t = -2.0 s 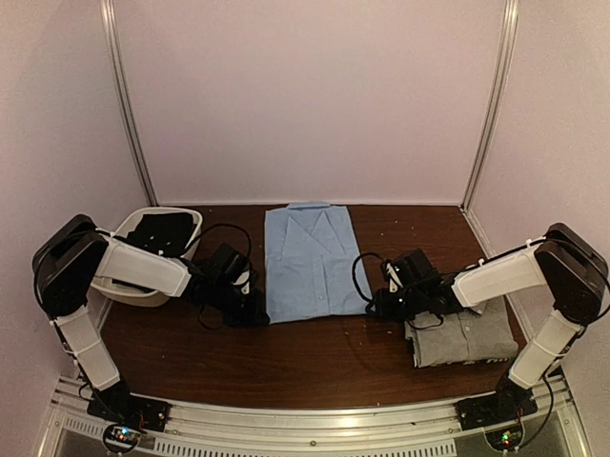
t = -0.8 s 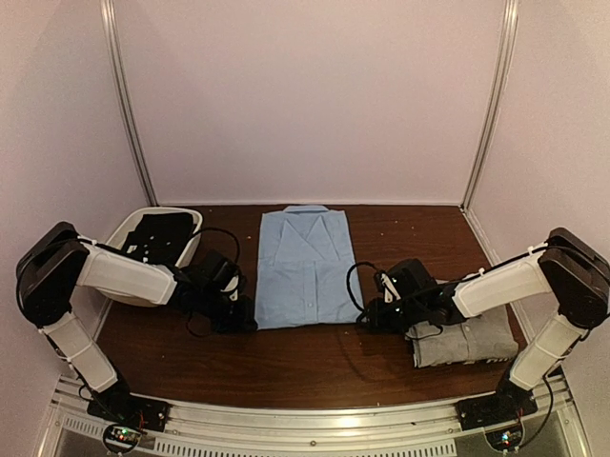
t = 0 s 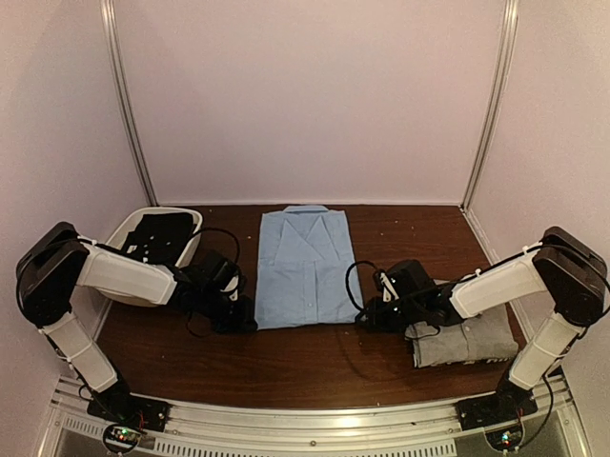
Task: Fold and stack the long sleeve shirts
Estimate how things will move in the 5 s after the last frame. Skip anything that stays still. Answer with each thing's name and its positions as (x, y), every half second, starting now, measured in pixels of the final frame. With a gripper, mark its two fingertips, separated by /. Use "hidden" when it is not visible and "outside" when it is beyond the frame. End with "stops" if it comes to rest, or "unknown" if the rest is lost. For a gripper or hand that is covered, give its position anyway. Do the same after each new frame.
light blue button-up shirt: (307, 269) (307, 269) (304, 273) (303, 288) (305, 278) (308, 263) (309, 281) (310, 300) (298, 294) (294, 292) (293, 292)
robot's left gripper: (256, 327)/(256, 327) (256, 327)/(256, 327) (254, 328)/(254, 328) (243, 343)/(243, 343) (239, 298)/(240, 297) (267, 230)/(268, 230) (266, 258)/(266, 258) (253, 265)/(254, 265) (240, 273)/(240, 273) (228, 262)/(242, 259) (252, 263)/(266, 262)
robot's right gripper: (355, 321)/(363, 322) (356, 320)/(363, 322) (360, 320)/(360, 320) (359, 331)/(359, 331) (360, 298)/(360, 298) (354, 234)/(354, 234) (358, 259)/(358, 259) (357, 261)/(357, 261) (350, 248)/(359, 250) (308, 263)/(316, 262) (290, 257)/(297, 257)

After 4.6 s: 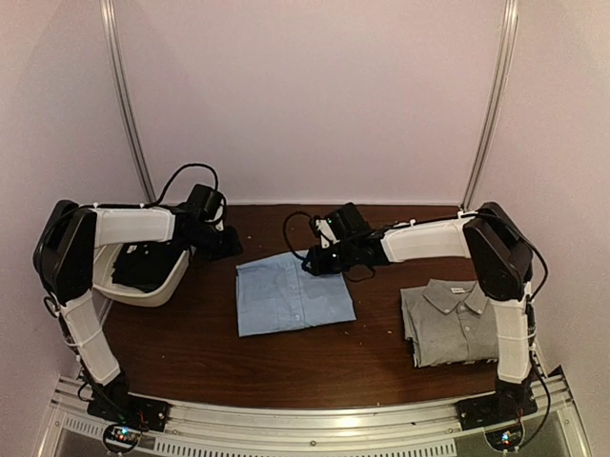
robot's left gripper: (229, 255)/(243, 252) (254, 265)/(268, 264) (247, 265)/(258, 263) (244, 261)/(254, 260) (237, 254)/(248, 253) (225, 261)/(238, 259) (223, 293)/(236, 289) (228, 299)/(241, 294) (232, 297)/(244, 293) (243, 295)/(244, 294) (236, 296)/(237, 296)
robot's right gripper: (304, 266)/(311, 266) (292, 261)/(298, 262) (293, 259)/(302, 260) (319, 249)/(326, 251) (330, 245)/(338, 248) (315, 261)/(324, 262) (325, 313)/(334, 312) (328, 317)/(337, 317) (329, 305)/(339, 305) (331, 303)/(341, 304) (325, 292)/(336, 293)

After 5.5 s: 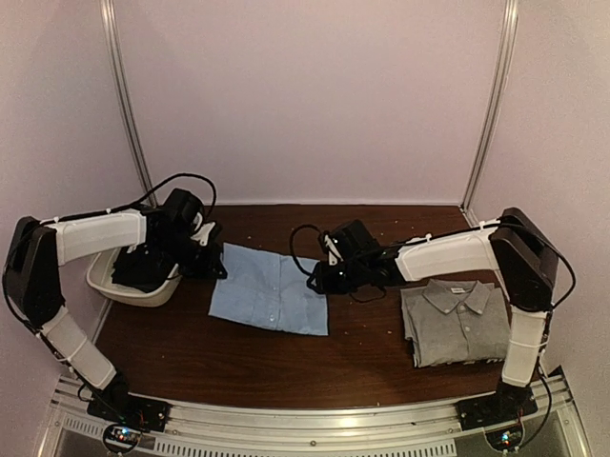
light blue button-up shirt: (272, 290) (257, 281) (230, 257) (231, 253) (243, 257) (293, 283) (315, 295) (315, 295) (315, 295) (316, 296) (311, 296)
robot's left gripper: (224, 276)/(225, 276) (220, 258)/(221, 258) (230, 218)/(231, 217) (241, 219)/(242, 219) (247, 220)/(248, 220) (340, 251)/(352, 250) (286, 253)/(301, 250) (250, 285)/(264, 282) (253, 298)/(266, 296) (263, 305)/(271, 304) (262, 305)/(262, 305)
robot's right gripper: (308, 285)/(316, 285) (294, 287)/(300, 287) (244, 284)/(250, 284) (234, 280)/(239, 282) (263, 250)/(271, 253) (345, 205)/(358, 212) (357, 247)/(373, 252) (364, 281)/(380, 284) (366, 282)/(383, 285) (367, 279)/(383, 283) (368, 277)/(384, 280)

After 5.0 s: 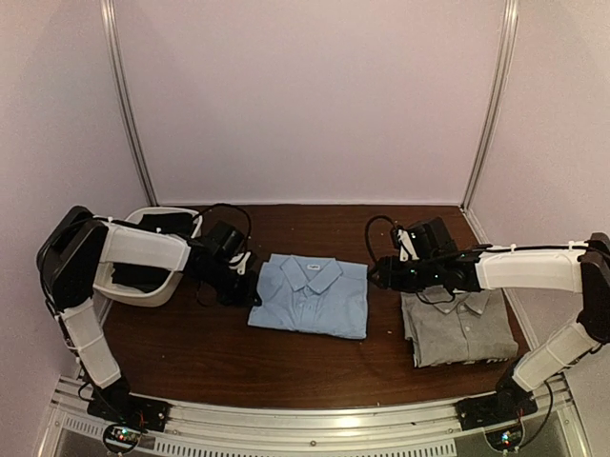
light blue button-up shirt: (311, 296) (274, 298) (267, 299) stops
grey button-up shirt: (458, 324) (458, 324) (458, 324) (458, 324) (458, 324) (458, 324) (458, 324) (427, 314) (394, 305) (375, 299) (374, 299)
black shirt with white lettering: (458, 328) (458, 328) (458, 328) (458, 328) (458, 328) (458, 328) (458, 328) (427, 320) (394, 311) (375, 305) (374, 305)
robot's left gripper: (259, 303)/(260, 303) (222, 301)/(222, 301) (211, 299)/(214, 299) (199, 279)/(222, 278) (210, 256)/(232, 255) (222, 261)/(242, 261) (224, 263)/(244, 263) (225, 264)/(245, 265) (224, 268)/(243, 269) (222, 272)/(242, 273) (207, 271)/(229, 271)
robot's right gripper: (368, 277)/(384, 280) (367, 278)/(384, 281) (365, 277)/(382, 280) (376, 275)/(397, 279) (395, 293)/(423, 294) (392, 328)/(421, 322) (409, 339)/(428, 332) (405, 329)/(406, 329) (354, 312)/(355, 312) (329, 306)/(336, 304) (289, 289)/(315, 285)

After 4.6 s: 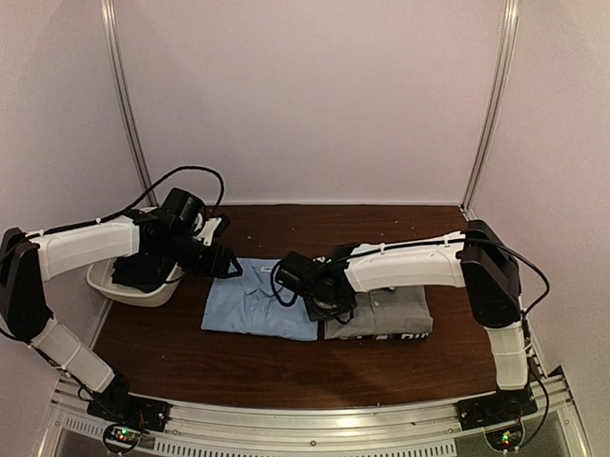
light blue button-up shirt: (265, 299) (265, 299) (265, 299) (263, 299) (256, 298) (252, 297) (252, 295) (253, 281) (300, 261) (344, 274) (375, 285)
robot's left gripper: (221, 271)/(241, 273) (203, 272)/(226, 271) (202, 294)/(222, 292) (214, 299)/(220, 298) (206, 298)/(207, 298) (204, 298)/(204, 298) (206, 299)/(207, 299) (215, 267)/(215, 267) (261, 250)/(262, 250) (315, 274)/(316, 274) (330, 280)/(331, 280)
robot's right gripper: (325, 306)/(336, 303) (285, 287)/(312, 284) (292, 300)/(317, 298) (292, 302)/(316, 300) (290, 301)/(314, 300) (288, 301)/(309, 300) (295, 295)/(295, 295) (288, 270)/(289, 270) (328, 241)/(329, 241) (392, 256)/(393, 256) (411, 264)/(412, 264)

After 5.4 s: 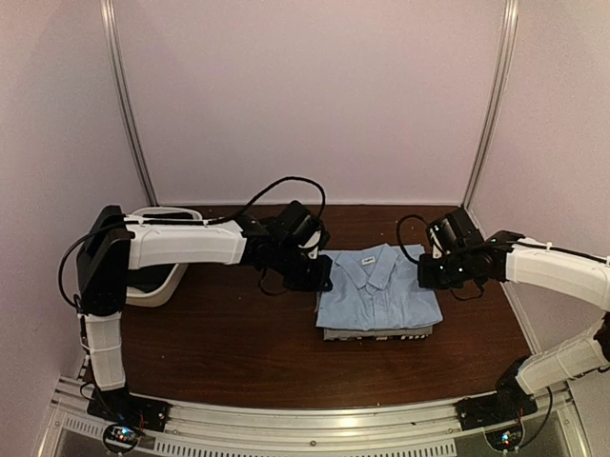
light blue button-up shirt: (377, 289) (376, 292) (376, 292) (376, 292) (376, 292) (373, 289) (359, 266) (342, 233) (332, 215) (329, 212) (326, 210)
grey button-up shirt: (374, 299) (374, 299) (374, 299) (374, 299) (374, 299) (371, 296) (359, 273) (342, 240) (333, 223) (330, 220) (327, 217)
black shirt with white lettering: (374, 305) (374, 305) (374, 305) (374, 305) (374, 305) (371, 302) (359, 278) (342, 246) (333, 230) (330, 227) (327, 224)
robot's left gripper: (330, 288)/(331, 288) (314, 299)/(326, 299) (293, 271)/(321, 271) (277, 252)/(311, 252) (253, 232)/(290, 229) (240, 230)/(277, 226) (233, 224)/(269, 219) (226, 226)/(262, 222) (218, 226)/(254, 222) stops
robot's right gripper: (419, 277)/(423, 277) (417, 291)/(435, 292) (411, 281)/(446, 284) (383, 319)/(422, 316) (378, 356)/(416, 351) (369, 347)/(406, 343) (354, 312)/(390, 311) (336, 271)/(368, 273) (327, 249)/(357, 252) (318, 241)/(347, 245) (331, 253)/(362, 256)

